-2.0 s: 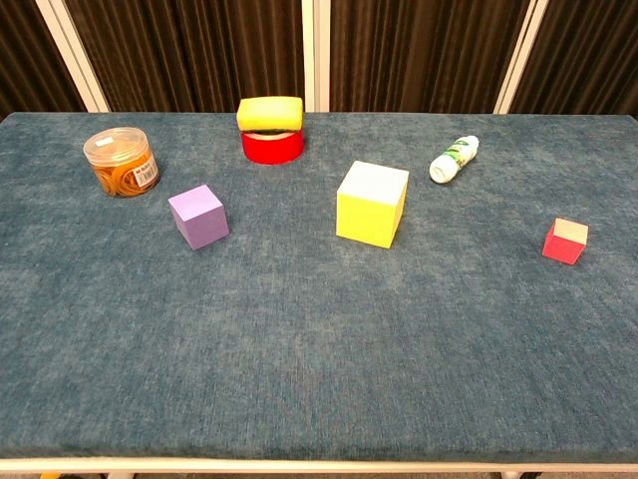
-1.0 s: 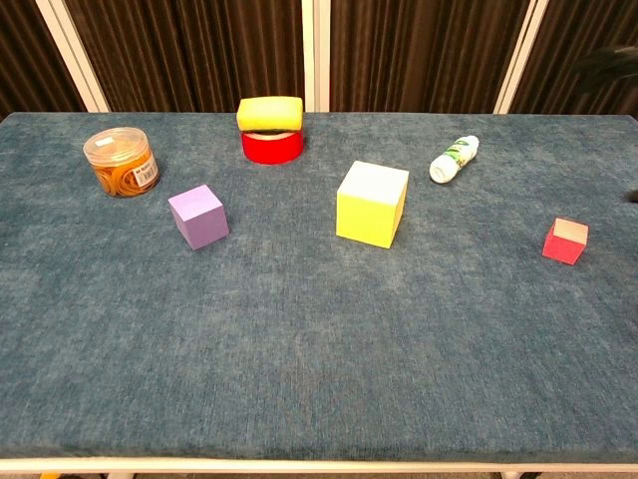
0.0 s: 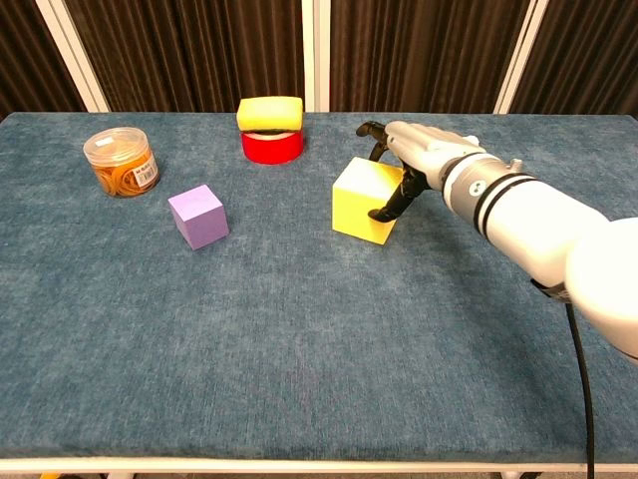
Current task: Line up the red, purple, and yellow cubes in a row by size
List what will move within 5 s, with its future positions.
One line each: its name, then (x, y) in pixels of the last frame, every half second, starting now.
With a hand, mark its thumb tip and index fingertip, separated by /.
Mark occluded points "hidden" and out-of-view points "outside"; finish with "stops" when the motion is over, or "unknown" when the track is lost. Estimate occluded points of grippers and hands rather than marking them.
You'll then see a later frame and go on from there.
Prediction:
yellow cube: (368, 201) (339, 197) (305, 225) (315, 209) (313, 203) (322, 205) stops
purple cube: (198, 217) (198, 217) (198, 217) (198, 217) (198, 217) (198, 217) (198, 217) (198, 217) (198, 217) (208, 218) (217, 216)
left robot hand: outside outside outside outside outside outside (14, 190)/(53, 106) (85, 206)/(113, 141) (152, 240)/(174, 184) (186, 242)/(204, 193) (202, 234)/(213, 189)
right robot hand: (370, 214)/(371, 163) (342, 208)/(340, 159) (317, 235)/(298, 186) (326, 221)/(307, 173) (324, 214)/(303, 168) (387, 178)/(359, 121) (526, 95)/(500, 22) outside outside outside outside

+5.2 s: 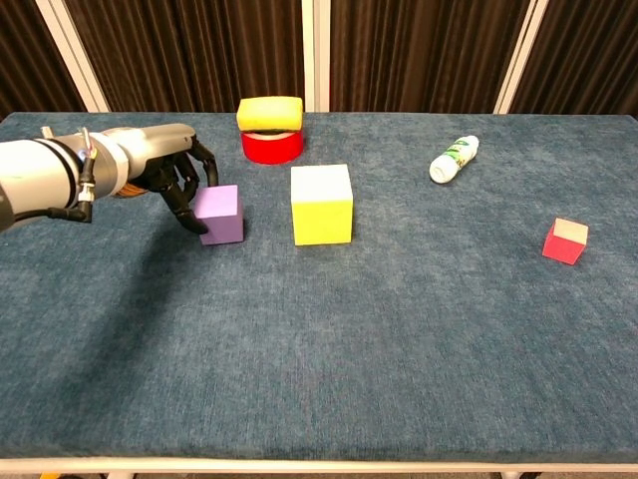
purple cube: (219, 215) (248, 210) (267, 213) (275, 213) (282, 215) stops
red cube: (565, 241) (565, 241) (565, 241) (565, 241) (565, 241) (565, 241) (565, 241) (565, 241) (565, 241) (566, 239) (515, 233)
left robot hand: (205, 231)/(213, 188) (234, 224)/(242, 183) (254, 227)/(262, 187) (263, 226)/(271, 187) (270, 229)/(280, 189) (271, 228)/(290, 175) (243, 198)/(269, 117) (131, 166)/(148, 66) (45, 144)/(51, 33) (32, 140)/(31, 29) (25, 140)/(23, 31)
right robot hand: outside outside outside outside outside outside outside outside (620, 243)/(556, 195) (591, 251)/(538, 213) (532, 245)/(498, 223)

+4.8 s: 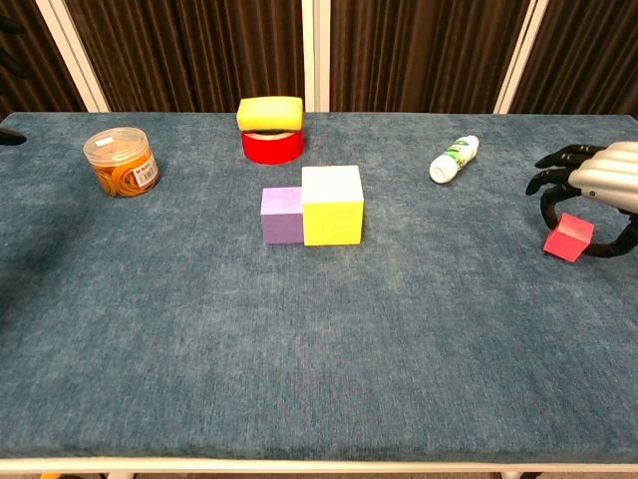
red cube: (568, 237) (434, 227) (258, 249) (210, 275) (217, 275) (217, 275) (217, 275) (217, 274) (216, 270) (204, 241) (213, 215)
left robot hand: (25, 140)/(23, 31) outside outside outside outside (162, 244)/(198, 184) (192, 277)/(221, 223) (213, 292)/(230, 248) (219, 285)/(225, 247) (209, 254)/(213, 219) (220, 227)/(222, 195)
right robot hand: (584, 249)/(553, 228) (455, 240)/(415, 215) (279, 259)/(240, 242) (239, 271)/(173, 246) (344, 153)/(257, 72) outside outside outside outside outside outside

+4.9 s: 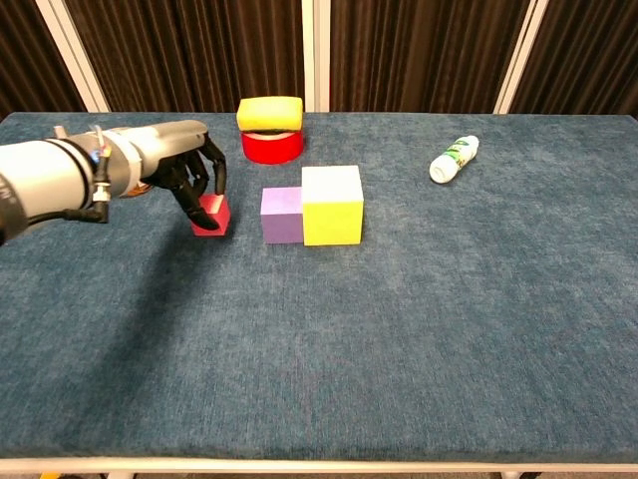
red cube: (210, 215) (222, 219) (230, 217) (233, 219) (234, 223) (234, 223) (234, 223) (240, 223) (250, 223) (256, 224) (256, 224)
left robot hand: (217, 227)/(219, 195) (231, 230)/(232, 199) (239, 228)/(240, 198) (243, 231)/(244, 200) (245, 234)/(252, 201) (217, 214)/(240, 158) (204, 223)/(228, 163) (222, 220)/(247, 160) (232, 221)/(257, 160) (232, 220)/(257, 153) (224, 218)/(248, 141)

